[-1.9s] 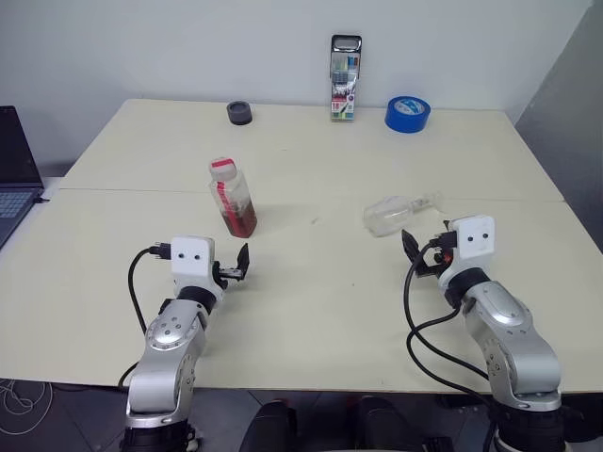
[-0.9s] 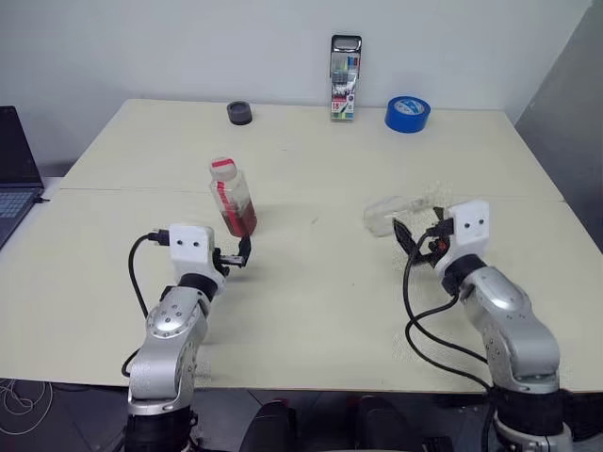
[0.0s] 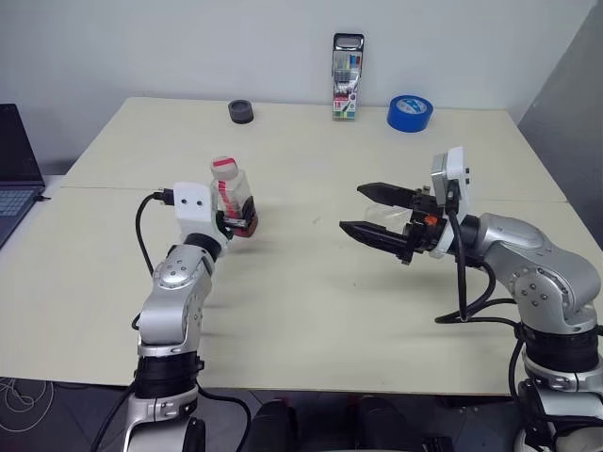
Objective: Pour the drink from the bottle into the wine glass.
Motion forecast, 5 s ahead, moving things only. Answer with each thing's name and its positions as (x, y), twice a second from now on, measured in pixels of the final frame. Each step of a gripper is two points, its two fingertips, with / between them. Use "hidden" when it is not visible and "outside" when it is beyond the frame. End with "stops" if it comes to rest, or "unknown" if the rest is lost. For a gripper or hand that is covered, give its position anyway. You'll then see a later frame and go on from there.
clear plastic bottle with red stripe: (235, 200) (235, 200) (235, 200) (239, 200) (298, 207) (324, 216) (329, 218) (331, 225) (325, 226) (322, 227) (326, 231)
white bottle cap with red stripe: (224, 167) (224, 167) (225, 167) (230, 167) (296, 171) (324, 180) (331, 183) (334, 188) (325, 190) (320, 191) (325, 196)
left gripper: (202, 196)/(253, 195) (205, 185)/(256, 184) (205, 177)/(255, 176) (214, 177)/(254, 177) (286, 185)/(317, 197) (322, 198)/(345, 217) (331, 199)/(352, 217) (339, 202)/(360, 220) (336, 202)/(353, 222) (335, 202)/(350, 223) (339, 206)/(354, 227)
right gripper: (339, 223)/(357, 188) (337, 217)/(358, 183) (337, 212)/(359, 179) (336, 210)/(360, 177) (315, 191)/(343, 159) (302, 193)/(331, 163) (310, 186)/(329, 166) (315, 195)/(325, 173) (323, 203)/(340, 171) (317, 202)/(345, 167) (317, 191)/(333, 170)

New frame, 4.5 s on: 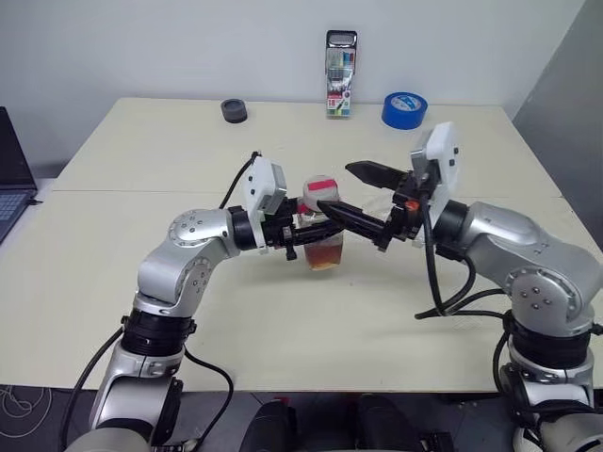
clear plastic bottle with red stripe: (322, 227) (326, 231) (329, 234) (329, 232) (330, 230) (331, 235) (331, 246) (330, 239) (329, 232) stops
white bottle cap with red stripe: (320, 191) (325, 196) (329, 201) (330, 197) (332, 195) (333, 199) (333, 207) (331, 199) (330, 192) stops
left gripper: (335, 202)/(350, 223) (339, 206)/(354, 227) (342, 209)/(358, 232) (342, 208)/(358, 229) (343, 206)/(360, 228) (344, 211)/(361, 234) (349, 222)/(364, 247) (346, 215)/(361, 240) (343, 208)/(359, 231) stops
right gripper: (317, 202)/(345, 167) (317, 191)/(333, 170) (317, 179)/(321, 174) (304, 205)/(323, 176) (302, 199)/(319, 175) (304, 204)/(315, 180) (330, 220)/(328, 176) (319, 216)/(330, 169) (308, 206)/(332, 163) (323, 204)/(344, 163) (316, 211)/(334, 166)

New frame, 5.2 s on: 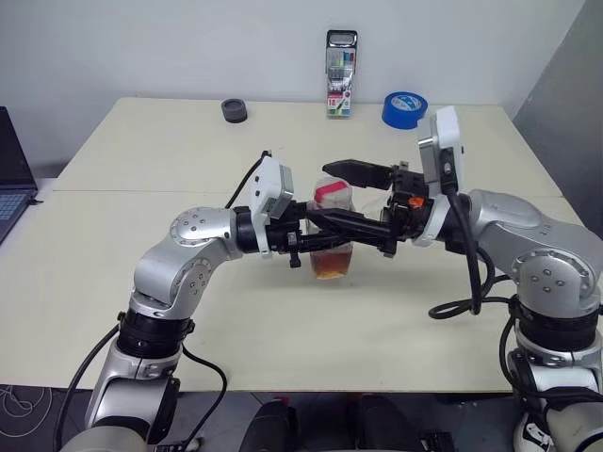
clear plastic bottle with red stripe: (331, 233) (331, 232) (331, 234) (333, 234) (334, 234) (320, 216) (295, 186) (234, 176) (220, 186) (216, 194) (216, 195)
white bottle cap with red stripe: (333, 192) (335, 180) (371, 177) (402, 219) (434, 260) (442, 267) stops
left gripper: (344, 209)/(361, 233) (344, 209)/(361, 232) (346, 211)/(363, 234) (347, 210)/(364, 234) (348, 210)/(366, 234) (327, 191)/(350, 212) (290, 160)/(321, 175) (213, 153)/(249, 153) (197, 164)/(233, 163) (191, 179)/(231, 178) (192, 196)/(238, 196)
right gripper: (305, 214)/(322, 168) (311, 188)/(321, 159) (346, 180)/(361, 157) (375, 215)/(397, 198) (405, 249)/(433, 239) (397, 242)/(426, 218) (373, 218)/(396, 170) (352, 210)/(370, 164) (348, 209)/(367, 164) (345, 211)/(365, 167) (344, 219)/(365, 176)

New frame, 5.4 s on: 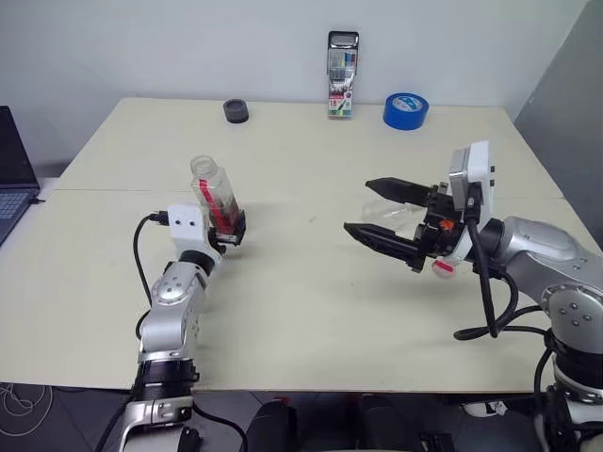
clear wine glass: (399, 211) (399, 211) (397, 211) (396, 211) (396, 211) (393, 210) (347, 170) (334, 176) (318, 195) stops
left gripper: (192, 210)/(243, 210) (250, 227)/(285, 251) (282, 232)/(311, 264) (290, 234)/(318, 266) (290, 232)/(319, 264) (290, 234)/(318, 266) (250, 264)/(287, 288) (236, 278)/(277, 299) (236, 284)/(278, 306) (236, 273)/(278, 294) (225, 263)/(268, 277)
right gripper: (343, 225)/(365, 184) (371, 237)/(396, 196) (403, 228)/(415, 190) (409, 218)/(416, 182) (407, 217)/(414, 182) (409, 207)/(411, 191) (349, 190)/(354, 184) (322, 207)/(331, 202) (312, 218)/(320, 213) (309, 222)/(321, 215) (336, 241)/(353, 219)

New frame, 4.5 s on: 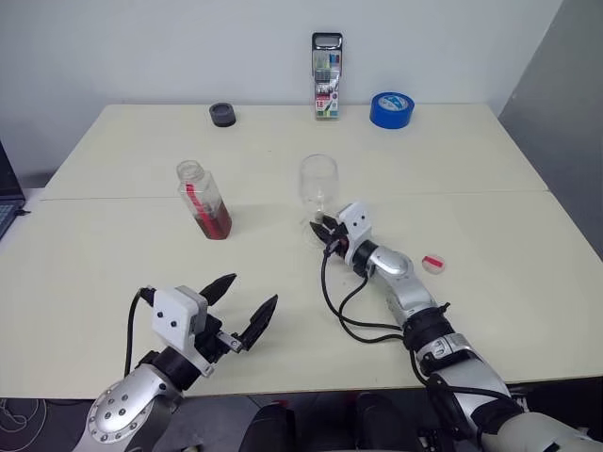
clear plastic bottle with red stripe: (204, 200) (208, 199) (212, 198) (215, 197) (215, 197) (215, 197) (215, 197) (219, 189) (243, 148) (264, 140) (274, 138)
left gripper: (236, 273)/(278, 294) (225, 263)/(268, 277) (191, 249)/(236, 255) (177, 224)/(221, 230) (184, 208)/(226, 215) (192, 196)/(233, 204) (200, 189)/(240, 196) (205, 180)/(237, 187) (232, 141)/(260, 154) (264, 122)/(277, 148) (281, 117)/(284, 146)
right gripper: (309, 222)/(321, 215) (336, 241)/(353, 219) (355, 262)/(373, 224) (344, 260)/(357, 216) (343, 252)/(358, 208) (342, 245)/(359, 202) (342, 241)/(360, 198) (344, 233)/(364, 193) (347, 213)/(376, 178) (344, 202)/(376, 170) (341, 199)/(374, 168)

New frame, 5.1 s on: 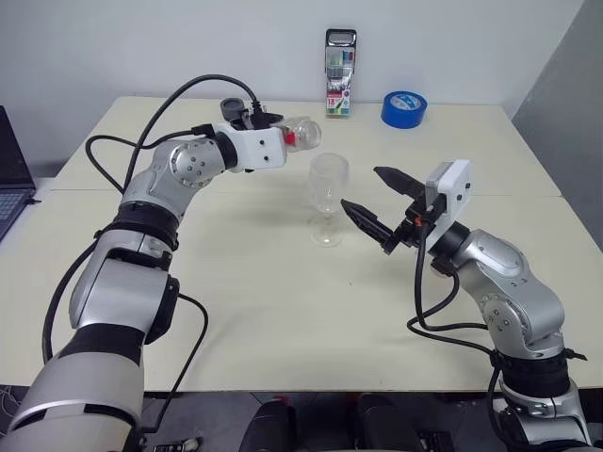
clear plastic bottle with red stripe: (275, 137) (283, 132) (285, 122) (284, 117) (285, 116) (283, 114) (285, 109) (262, 119) (218, 157) (201, 203) (205, 207)
left gripper: (284, 117)/(285, 145) (291, 113)/(285, 139) (296, 102)/(284, 128) (294, 96)/(281, 122) (298, 96)/(283, 121) (294, 94)/(279, 119) (296, 89)/(285, 114) (261, 104)/(273, 123) (201, 155)/(235, 158) (184, 201)/(220, 199) (176, 204)/(226, 203)
right gripper: (341, 199)/(373, 168) (341, 196)/(374, 166) (341, 195)/(374, 165) (341, 196)/(374, 166) (340, 195)/(373, 166) (342, 196)/(374, 166) (341, 198)/(373, 167) (340, 224)/(368, 187) (342, 260)/(363, 216) stops

